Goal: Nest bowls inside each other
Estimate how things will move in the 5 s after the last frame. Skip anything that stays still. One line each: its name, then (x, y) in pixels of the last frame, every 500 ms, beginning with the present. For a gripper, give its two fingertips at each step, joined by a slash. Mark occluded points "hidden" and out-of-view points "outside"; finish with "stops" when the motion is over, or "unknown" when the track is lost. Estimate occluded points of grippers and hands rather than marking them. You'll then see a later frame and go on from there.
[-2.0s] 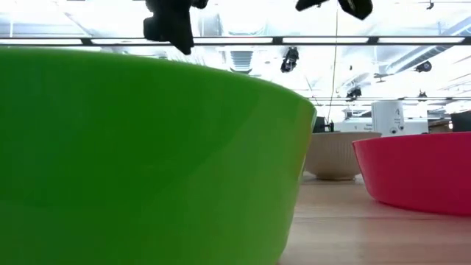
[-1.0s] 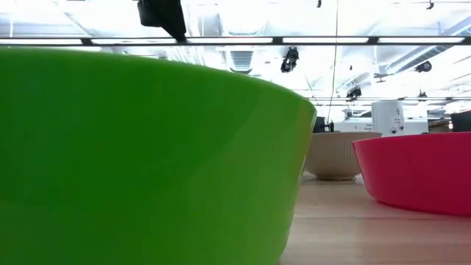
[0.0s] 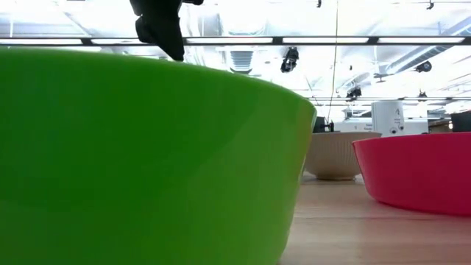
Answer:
robot's left gripper: (180, 57)/(182, 51) (181, 56)/(182, 50) (181, 54)/(182, 47) (166, 40)/(167, 29) (158, 17)/(158, 2) (144, 1)/outside outside (115, 19)/outside (121, 4)/outside (99, 11)/outside (111, 35)/(109, 10)

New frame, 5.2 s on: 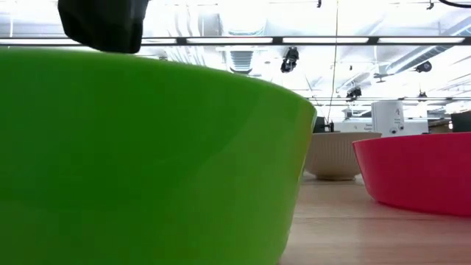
green plastic bowl: (146, 160) (146, 160) (146, 160) (146, 160) (146, 160) (146, 160) (154, 155) (152, 136) (164, 95) (222, 57) (280, 44)
robot's left gripper: (121, 36)/(123, 10) (126, 81)/(136, 52) (118, 96)/(132, 57) (105, 119)/(119, 80) (86, 136)/(99, 94) (89, 132)/(102, 95) (92, 122)/(99, 106) (100, 115)/(100, 115) (117, 102)/(117, 102) (184, 62)/(184, 62) (225, 62)/(225, 62)

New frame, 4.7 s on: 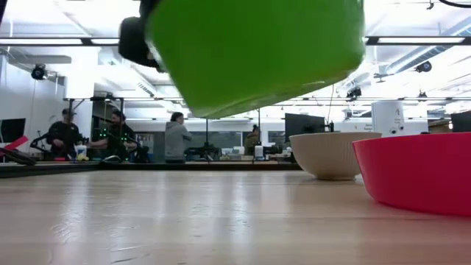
green plastic bowl: (255, 46) (296, 43) (321, 47) (314, 62) (290, 70) (255, 90) (267, 84) (252, 92) (254, 91) (255, 87) (256, 85)
robot's left gripper: (205, 58)/(205, 57) (236, 64)/(236, 64) (266, 57)/(266, 57) (273, 64)/(273, 64) (247, 65)/(247, 65) (206, 85)/(206, 85) (234, 78)/(234, 78) (223, 82)/(223, 82) (224, 82)/(224, 82) stops
robot's right gripper: outside outside outside outside outside outside (393, 30)/(393, 30) (408, 62)/(408, 62) (410, 93)/(410, 93) (403, 119)/(403, 119) (387, 113)/(387, 113)

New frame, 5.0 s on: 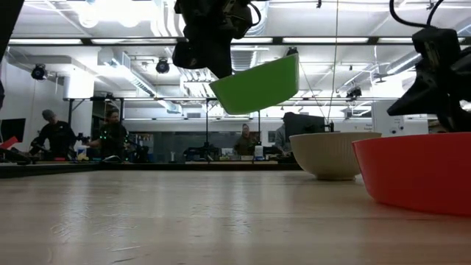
green plastic bowl: (256, 85) (256, 85) (254, 89) (254, 88) (255, 87) (255, 86) (256, 85) (255, 85) (255, 84) (252, 84) (247, 87)
beige ribbed bowl: (336, 155) (336, 155) (336, 155) (336, 155) (332, 153) (328, 151) (324, 151) (318, 154) (310, 153) (288, 153) (267, 154)
robot's right gripper: (387, 113)/(387, 113) (380, 105)/(380, 105) (375, 92)/(375, 92) (378, 117)/(378, 117) (367, 119)/(367, 119) (367, 135)/(367, 135) (359, 134)/(359, 134) (357, 145)/(357, 145) (340, 142)/(340, 142) (318, 147)/(318, 147) (296, 141)/(296, 141)

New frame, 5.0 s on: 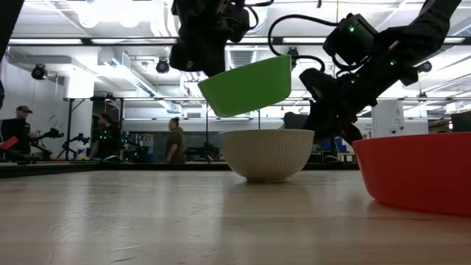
green plastic bowl: (247, 87) (246, 87) (246, 87) (249, 88) (259, 90) (250, 100) (246, 100) (247, 103) (249, 111) (252, 127) (254, 133)
beige ribbed bowl: (267, 154) (259, 153) (257, 154) stops
robot's left gripper: (219, 81)/(219, 81) (218, 81)/(218, 81) (218, 81)/(218, 81) (219, 82)/(219, 82) (234, 78)/(234, 78) (217, 94)/(217, 94) (217, 91)/(217, 91) (220, 90)/(220, 90) (218, 103)/(218, 102) (223, 117)/(223, 117) (223, 120)/(224, 120)
robot's right gripper: (296, 141)/(296, 141) (291, 135)/(291, 135) (277, 116)/(277, 116) (270, 62)/(270, 62) (305, 12)/(305, 12) outside (313, 1)/(313, 1) outside outside stops

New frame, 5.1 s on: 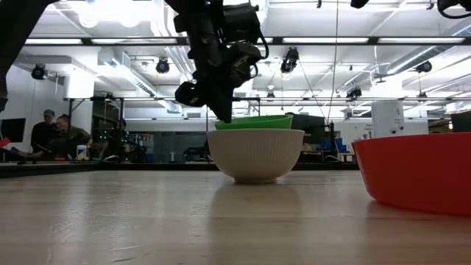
robot's left gripper: (223, 120)/(224, 120) (228, 118)/(229, 118) (226, 116)/(229, 114) (221, 113)/(227, 108) stops
robot's right gripper: outside outside outside (297, 7)/(297, 7) (287, 11)/(287, 11) outside outside outside outside outside outside

